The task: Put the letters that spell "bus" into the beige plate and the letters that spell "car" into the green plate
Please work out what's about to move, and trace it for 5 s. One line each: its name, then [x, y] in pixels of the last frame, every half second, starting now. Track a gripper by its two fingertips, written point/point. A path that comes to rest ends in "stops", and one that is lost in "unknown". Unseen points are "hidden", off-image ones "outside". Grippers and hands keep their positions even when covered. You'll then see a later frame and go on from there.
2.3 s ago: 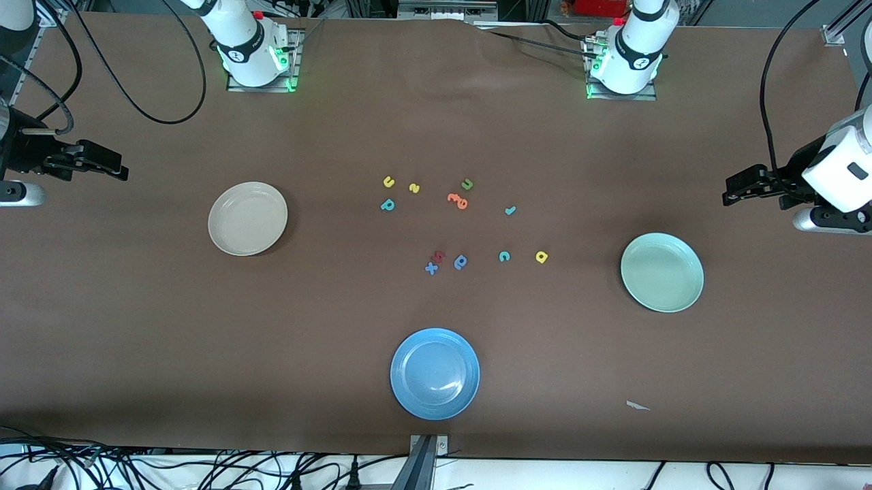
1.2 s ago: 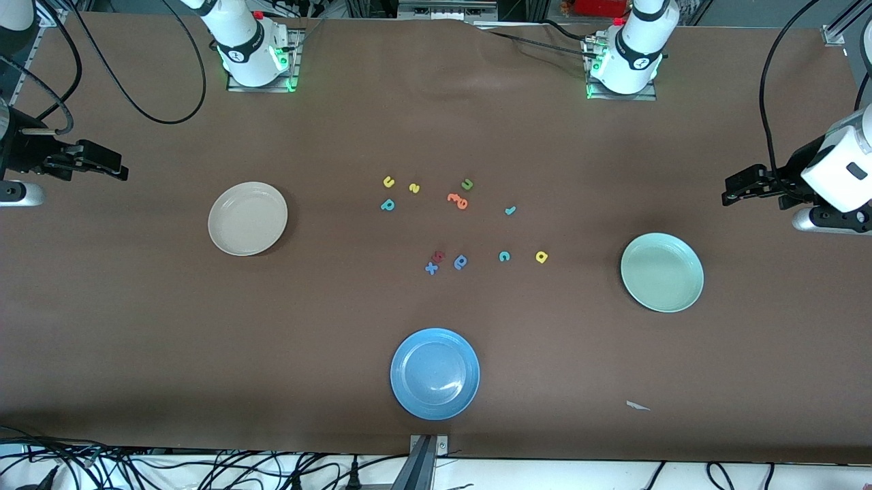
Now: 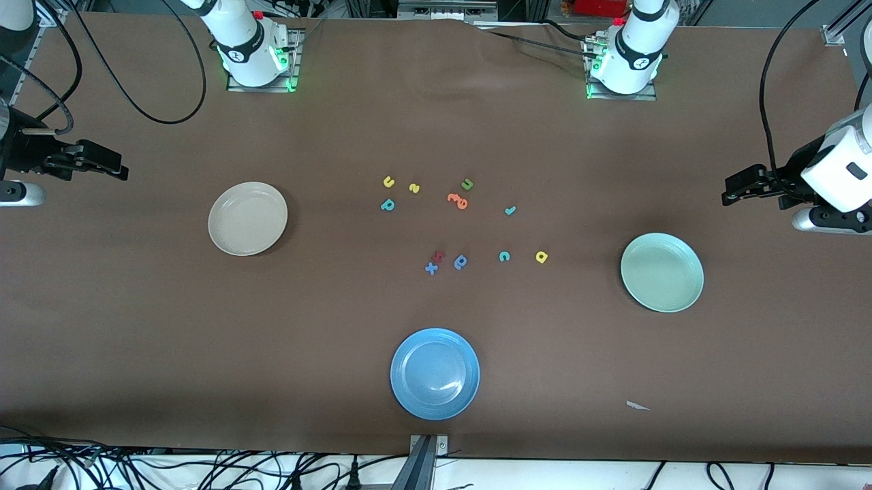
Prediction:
robot's left gripper: [725, 200]/[778, 203] [725, 200]/[778, 203] [725, 200]/[778, 203] [725, 200]/[778, 203] [725, 200]/[778, 203] [725, 199]/[778, 203] [700, 208]/[750, 213] [622, 250]/[667, 254] [549, 262]/[587, 265] [530, 251]/[565, 254] [524, 255]/[557, 258]
robot's right gripper: [74, 175]/[125, 175] [74, 175]/[125, 175] [73, 175]/[124, 175] [73, 175]/[124, 175] [73, 175]/[124, 175] [72, 175]/[123, 175] [65, 176]/[114, 179] [78, 188]/[126, 194] [163, 219]/[209, 220] [257, 234]/[298, 239] [306, 216]/[342, 222]

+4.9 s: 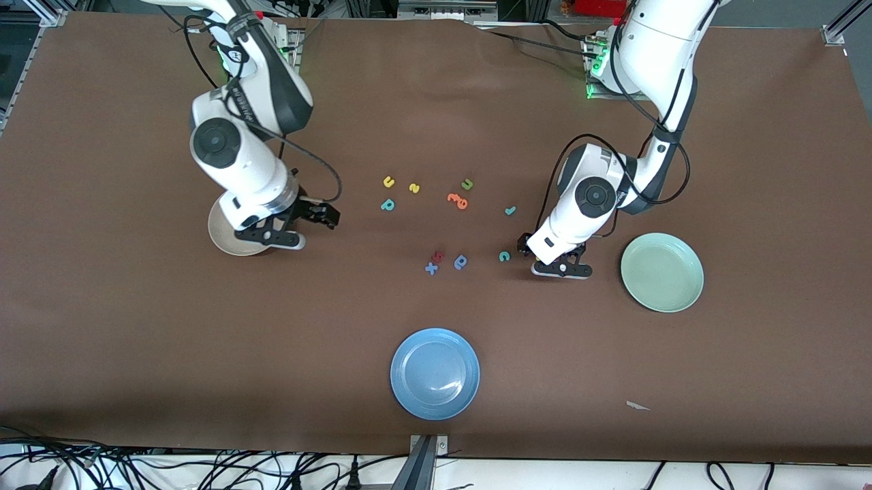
robot's left gripper: [526, 253]/[559, 256] [525, 257]/[555, 259] [528, 257]/[548, 258] [531, 257]/[543, 258] [553, 259]/[565, 260] [620, 266]/[633, 269] [655, 264]/[672, 272] [603, 262]/[639, 271] [522, 261]/[557, 257] [493, 256]/[525, 248] [491, 257]/[519, 248]
robot's right gripper: [292, 221]/[330, 226] [326, 206]/[361, 213] [357, 200]/[390, 208] [368, 203]/[401, 212] [368, 207]/[398, 214] [376, 211]/[395, 215] [384, 213]/[390, 215] [385, 214]/[388, 215] [358, 224]/[361, 225] [308, 222]/[311, 222] [258, 229]/[262, 229]

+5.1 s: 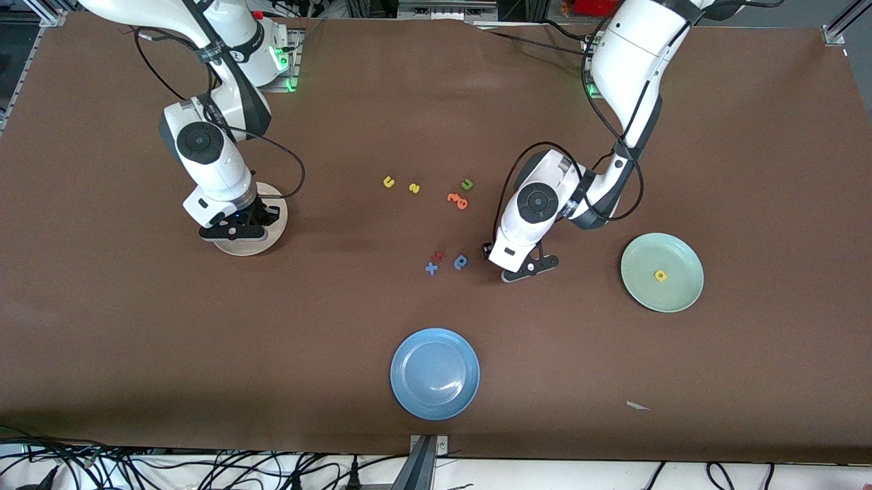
yellow letter u: [388, 181] [388, 181] [388, 181] [388, 181] hidden hidden hidden [396, 128] stops
robot's left gripper: [491, 256]/[517, 247] [492, 257]/[510, 251] [497, 257]/[506, 253] [504, 262]/[514, 259] [573, 266]/[585, 266] [625, 264]/[636, 267] [648, 266]/[658, 269] [652, 259]/[678, 269] [616, 253]/[653, 262] [560, 230]/[595, 234] [507, 199]/[541, 199]
robot's right gripper: [256, 229]/[259, 229] [246, 225]/[274, 225] [289, 208]/[325, 212] [357, 182]/[390, 187] [363, 185]/[395, 190] [366, 186]/[395, 191] [373, 187]/[396, 190] [384, 191]/[387, 191] [377, 190]/[392, 193] [379, 153]/[410, 159] [381, 129]/[412, 134]

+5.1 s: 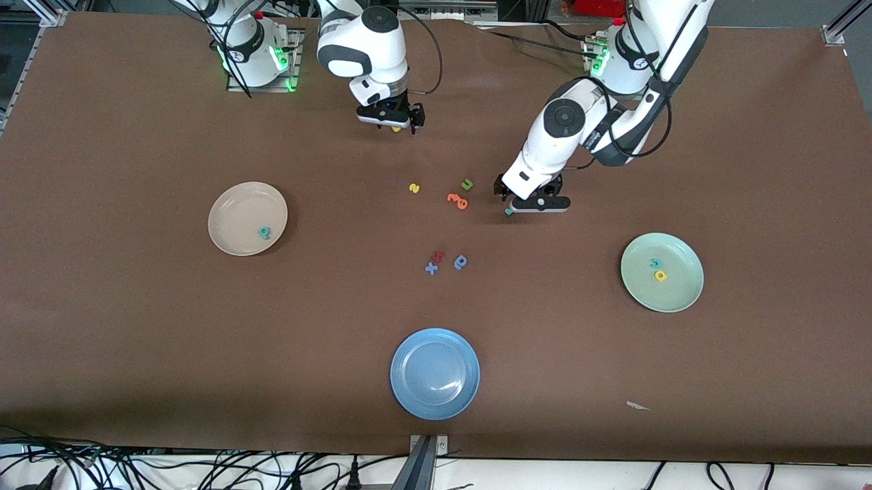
yellow letter u: [395, 127] [395, 127] [395, 127] [395, 127] [395, 128] [389, 138] [384, 147] [358, 167] [313, 189] hidden hidden
teal letter r: [510, 210] hidden hidden hidden hidden hidden hidden hidden hidden [646, 267] [645, 267]
robot's left gripper: [504, 198]/[538, 198] [497, 203]/[527, 202] [494, 205]/[520, 204] [495, 208]/[517, 207] [499, 209]/[514, 208] [502, 209]/[513, 209] [502, 209]/[513, 209] [533, 228]/[544, 228] [601, 249]/[613, 251] [656, 253]/[671, 258] [666, 259]/[706, 271]
robot's right gripper: [381, 128]/[412, 133] [382, 118]/[413, 121] [385, 122]/[410, 124] [385, 130]/[405, 131] [389, 131]/[403, 132] [390, 131]/[402, 132] [386, 146]/[396, 147] [356, 171]/[366, 172] [308, 193]/[319, 193] [269, 204]/[281, 202] [252, 210]/[264, 206]

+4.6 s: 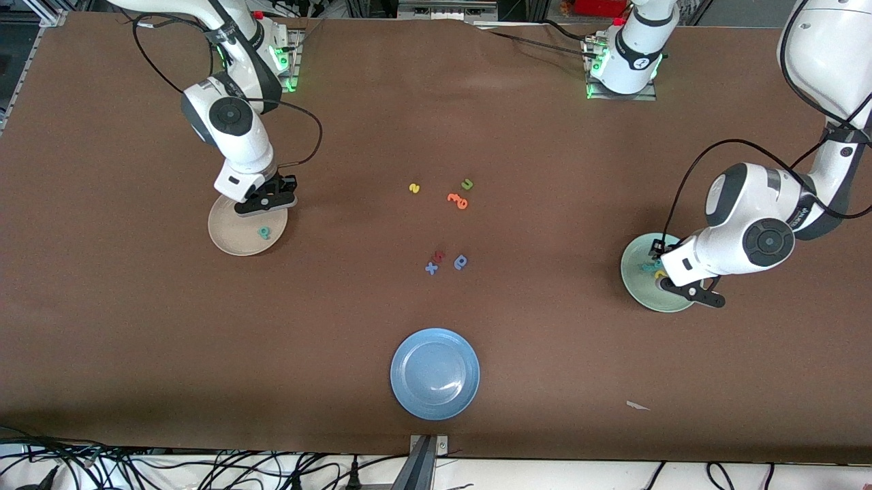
robot's left gripper: [656, 255]/[677, 262] [675, 257]/[717, 268] [691, 252]/[735, 260] [720, 218]/[771, 221] [732, 193]/[787, 196] [734, 192]/[789, 195] [736, 190]/[791, 193] [731, 189]/[784, 193] stops
robot's right gripper: [267, 206]/[279, 204] [240, 213]/[252, 210] [243, 218]/[255, 215] [230, 226]/[261, 217] [284, 214]/[321, 212] [360, 194]/[394, 199] [391, 195]/[422, 202] [400, 189]/[430, 195] [407, 195]/[420, 197] stops

